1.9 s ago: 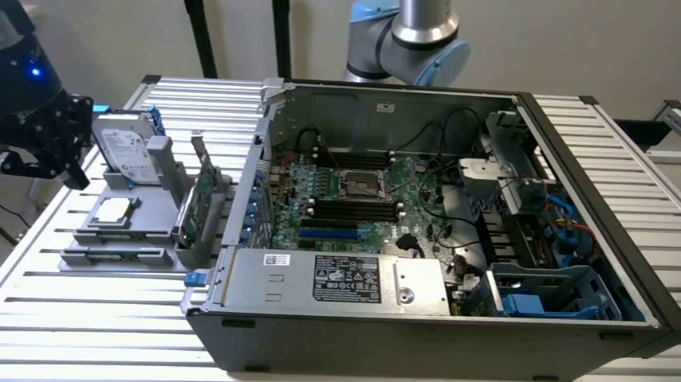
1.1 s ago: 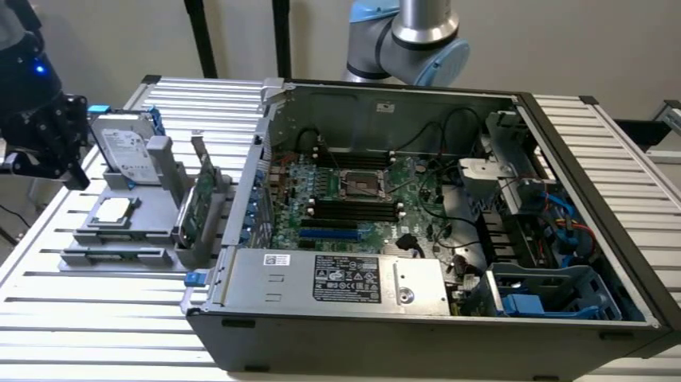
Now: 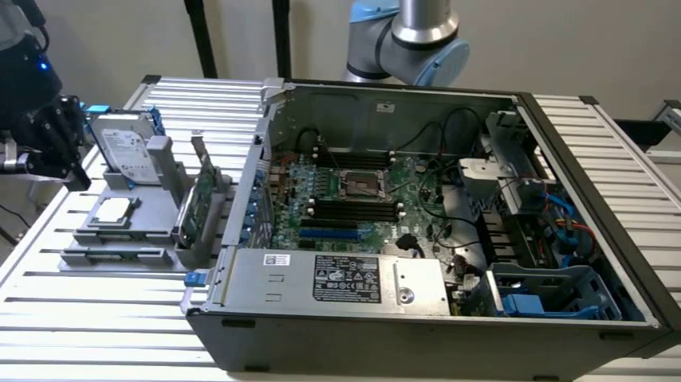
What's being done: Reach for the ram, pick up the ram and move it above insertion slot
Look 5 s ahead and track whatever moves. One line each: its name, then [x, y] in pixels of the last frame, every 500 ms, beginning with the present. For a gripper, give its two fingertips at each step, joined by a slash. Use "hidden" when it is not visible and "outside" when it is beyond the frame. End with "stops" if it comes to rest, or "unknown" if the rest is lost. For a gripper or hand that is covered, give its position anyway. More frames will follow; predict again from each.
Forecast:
gripper: [83, 188]/[83, 188] [85, 183]/[81, 193] [88, 180]/[79, 200] [91, 185]/[83, 206] [95, 191]/[86, 211] [97, 196]/[89, 216] [100, 201]/[91, 222] [103, 207]/[94, 227] [104, 212]/[96, 232] [106, 217]/[98, 238] [108, 222]/[100, 243]

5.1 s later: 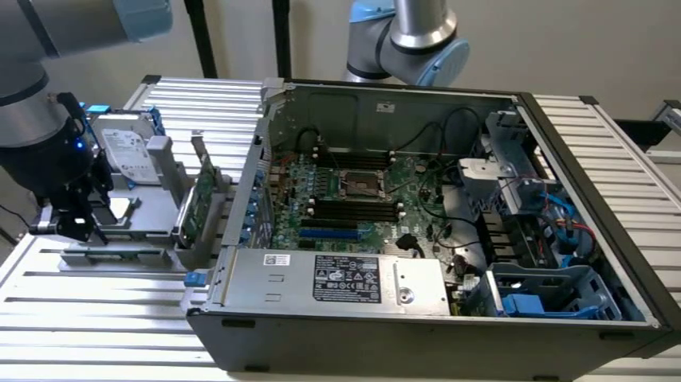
gripper: [108, 223]/[100, 244] [111, 228]/[103, 248] [113, 232]/[105, 252] [115, 235]/[107, 256] [118, 239]/[110, 259] [119, 242]/[112, 262] [120, 243]/[113, 263] [120, 244]/[114, 264] [121, 245]/[114, 265] [121, 246]/[115, 265] [120, 251]/[117, 261]

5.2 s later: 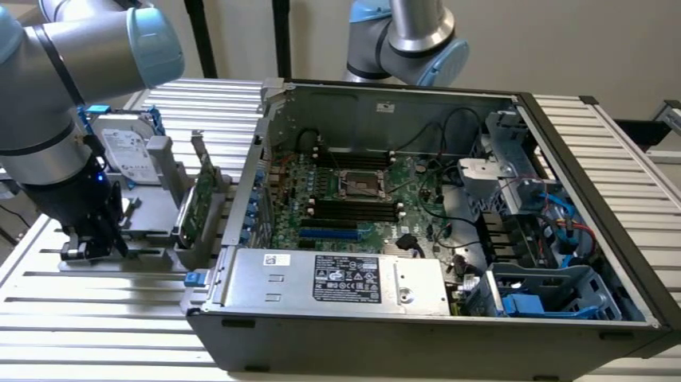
green RAM stick: [115, 256] [115, 256] [115, 256] [115, 255] [114, 254] [114, 254] [113, 253] [111, 251] [110, 249] [108, 245] [106, 242]
gripper: [120, 252]/[117, 259] [119, 255]/[118, 257] [119, 255]/[118, 257] [119, 254]/[118, 257] [119, 255]/[118, 257] [119, 254]/[118, 256] [118, 253]/[117, 255] [117, 252]/[116, 254] [116, 251]/[115, 253] [115, 248]/[114, 250] [112, 245]/[112, 247]

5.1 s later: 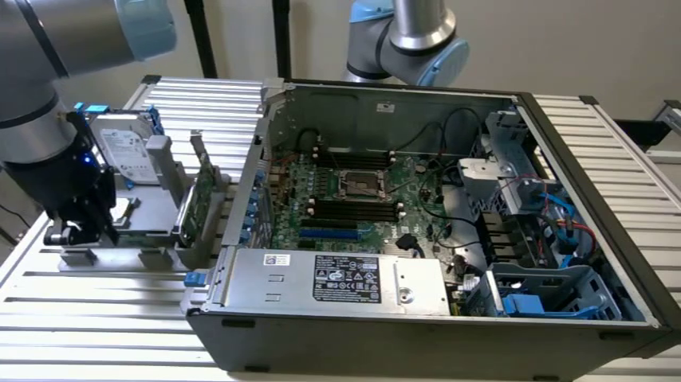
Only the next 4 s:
green RAM stick: [105, 241] [103, 234] [106, 227] [114, 219] [122, 209] [133, 198] [144, 187] [156, 175] [172, 164]
gripper: [112, 244]/[111, 246] [108, 237]/[108, 239] [109, 229]/[109, 232] [119, 221]/[118, 223] [129, 211]/[128, 213] [142, 201]/[141, 203] [155, 190]/[154, 192] [167, 178]/[167, 180] [184, 165]/[184, 167]

